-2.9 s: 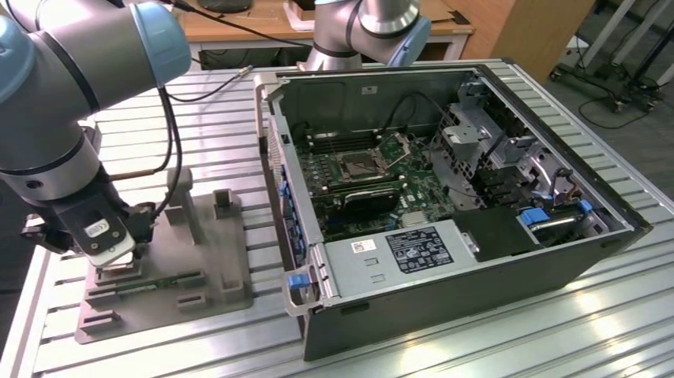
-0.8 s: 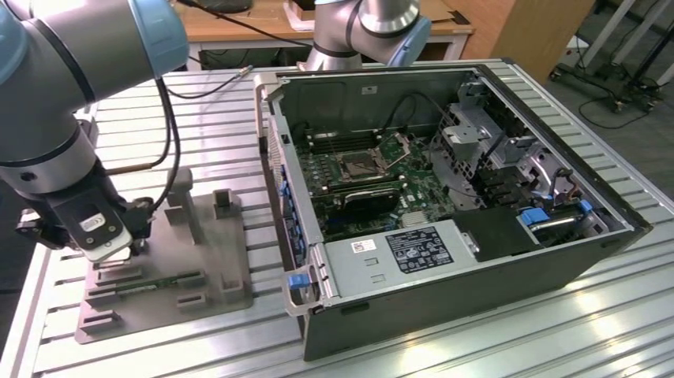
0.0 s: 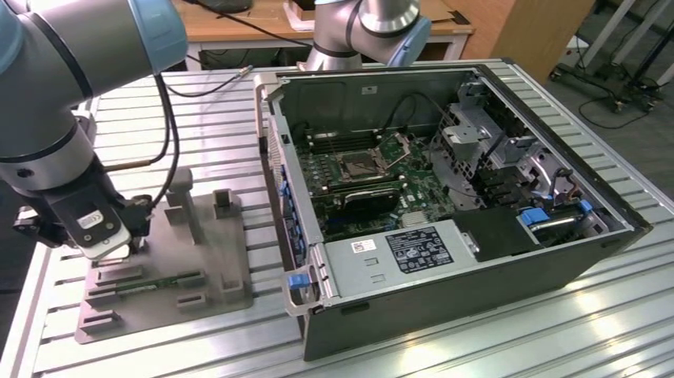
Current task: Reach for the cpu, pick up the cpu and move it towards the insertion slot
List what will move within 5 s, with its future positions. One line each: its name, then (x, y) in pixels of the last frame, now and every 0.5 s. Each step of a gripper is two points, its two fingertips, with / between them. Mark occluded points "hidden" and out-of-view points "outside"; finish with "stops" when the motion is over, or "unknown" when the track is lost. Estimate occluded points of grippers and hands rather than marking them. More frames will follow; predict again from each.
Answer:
silver square CPU: (112, 250) (110, 248) (109, 247) (108, 245) (107, 244) (106, 243) (105, 241) (104, 239) stops
gripper: (132, 246)/(96, 250) (132, 244)/(95, 249) (131, 243)/(94, 248) (130, 241)/(93, 246) (129, 240)/(91, 245) (128, 238)/(90, 243) (128, 237)/(89, 242) (127, 235)/(88, 240) (126, 234)/(87, 239) stops

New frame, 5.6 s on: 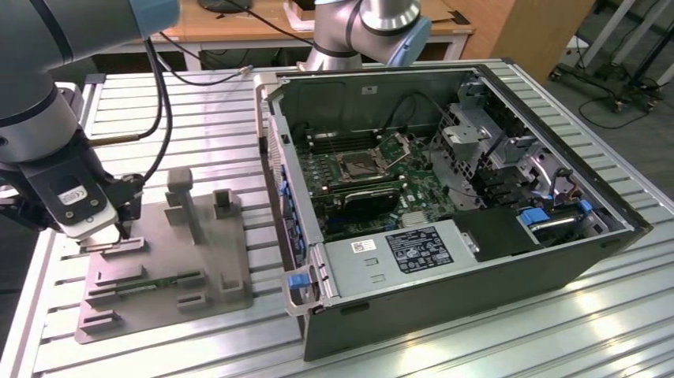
silver square CPU: (100, 234) (99, 233) (99, 232) (98, 230) (97, 229) (96, 228) (95, 227) (93, 225) (92, 224) stops
gripper: (124, 231)/(85, 235) (124, 230)/(84, 235) (123, 228)/(83, 233) (122, 227)/(82, 232) (122, 226)/(81, 230) (121, 225)/(81, 230) (120, 224)/(80, 228) (120, 222)/(79, 227) (119, 221)/(78, 226) stops

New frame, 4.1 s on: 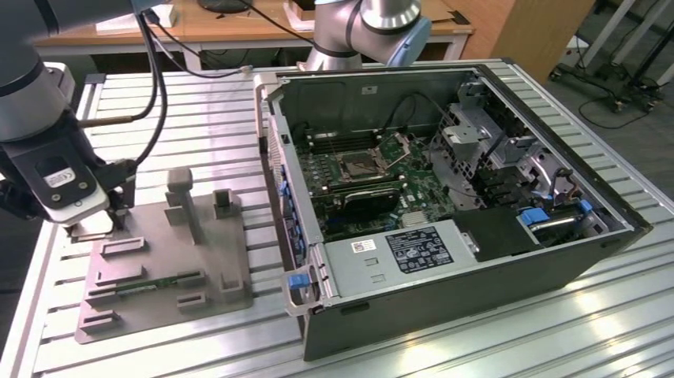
silver square CPU: (92, 224) (91, 222) (90, 220) (89, 218) (88, 217) (86, 215) (84, 213) (82, 211) (81, 208) (79, 205) (78, 203)
gripper: (119, 221)/(78, 225) (118, 219)/(77, 224) (117, 217)/(75, 222) (116, 216)/(74, 220) (115, 214)/(73, 219) (114, 213)/(72, 217) (113, 210)/(70, 215) (111, 208)/(68, 212) (110, 205)/(66, 210) stops

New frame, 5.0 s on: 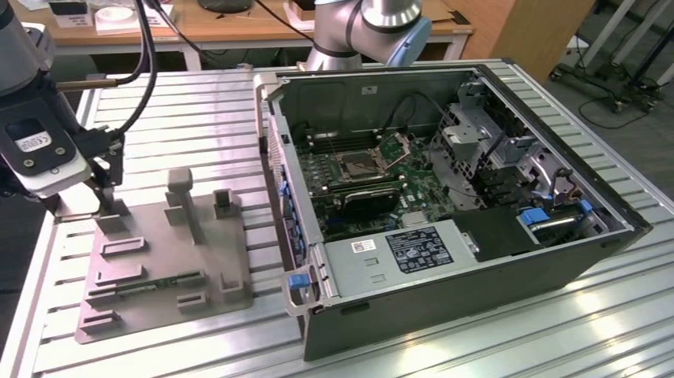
silver square CPU: (78, 203) (76, 200) (74, 198) (73, 196) (71, 194) (69, 191) (67, 188) (66, 186) (64, 183) (62, 180) (60, 178)
gripper: (108, 201)/(63, 206) (106, 199)/(62, 203) (105, 197)/(60, 201) (104, 195)/(59, 199) (102, 192)/(57, 196) (101, 189)/(55, 193) (100, 187)/(53, 191) (98, 184)/(51, 189) (97, 182)/(50, 186) (96, 180)/(48, 184) (94, 177)/(46, 181)

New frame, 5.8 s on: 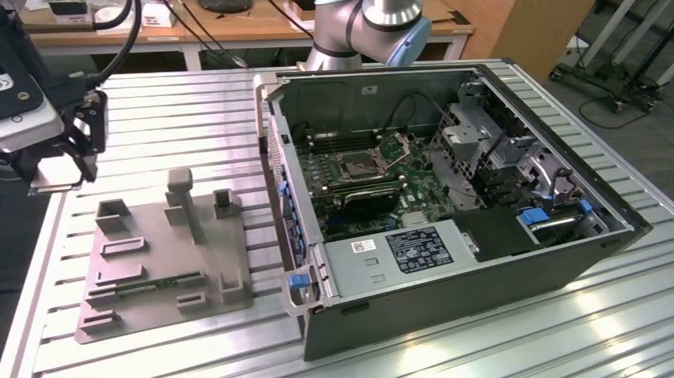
silver square CPU: (57, 173) (55, 170) (53, 167) (50, 164) (47, 160) (45, 157) (43, 155) (41, 154) (44, 153) (47, 153) (51, 153)
gripper: (92, 173)/(43, 177) (90, 170)/(41, 174) (89, 167)/(39, 171) (87, 164)/(36, 168) (85, 160)/(34, 164) (83, 157)/(32, 161) (82, 154)/(29, 157) (81, 153)/(29, 157) (82, 153)/(30, 157) (85, 153)/(33, 157) (89, 153)/(37, 156)

